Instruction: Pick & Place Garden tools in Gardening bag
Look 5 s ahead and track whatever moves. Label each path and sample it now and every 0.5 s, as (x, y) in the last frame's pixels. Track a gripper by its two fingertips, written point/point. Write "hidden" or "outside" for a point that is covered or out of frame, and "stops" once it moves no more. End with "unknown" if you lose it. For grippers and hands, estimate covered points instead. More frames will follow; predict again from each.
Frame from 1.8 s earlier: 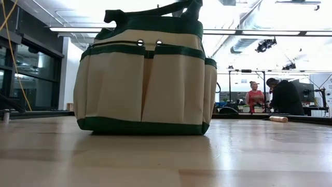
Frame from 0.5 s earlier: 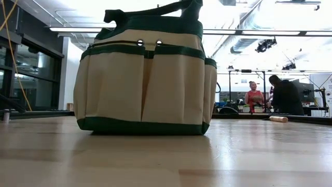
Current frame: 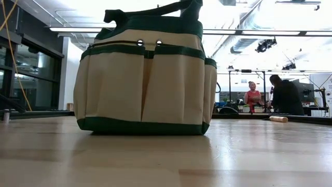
narrow trowel with wooden handle: hidden hidden hidden hidden hidden hidden hidden hidden (189, 8) (185, 21) (181, 41)

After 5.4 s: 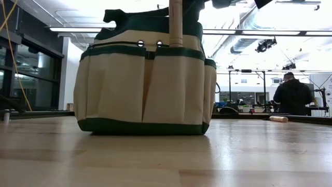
robot's left gripper: outside outside outside outside outside (141, 1)/outside (139, 5)/outside (138, 6)/outside (137, 9)/outside stops
robot's right gripper: outside outside outside (214, 40)/(220, 44) (247, 66)/(254, 68) (272, 81)/(287, 80) (273, 91)/(293, 92) (275, 108)/(295, 108) (275, 118)/(294, 116) (271, 123)/(289, 121) (274, 124)/(282, 124)

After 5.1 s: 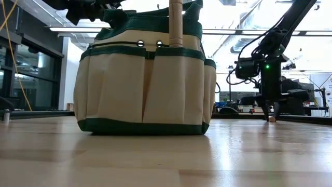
wide trowel with wooden handle: (270, 119) (261, 115) (250, 94) (226, 58) (204, 30) hidden hidden hidden hidden hidden hidden
robot's left gripper: (135, 11)/outside (137, 13)/(131, 0) (142, 9)/outside (153, 1)/outside outside outside outside outside outside outside outside
robot's right gripper: (274, 125)/(280, 124) (270, 121)/(274, 121) (254, 93)/(258, 95) (229, 54)/(231, 57) (210, 23)/(211, 27) outside outside outside stops

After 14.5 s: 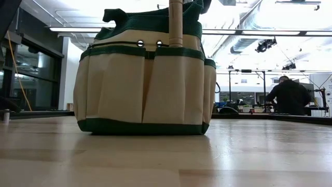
narrow trowel with wooden handle: (176, 51) (176, 51) (176, 51) (176, 51) (176, 51) (176, 51) (176, 51) (176, 51) (175, 51) (170, 52) (152, 56)
wide trowel with wooden handle: hidden hidden hidden hidden hidden (97, 3) (113, 8) (117, 12) (118, 29) (119, 52) (113, 61)
robot's left gripper: outside outside outside outside outside outside outside outside outside outside (134, 12)/(131, 8)

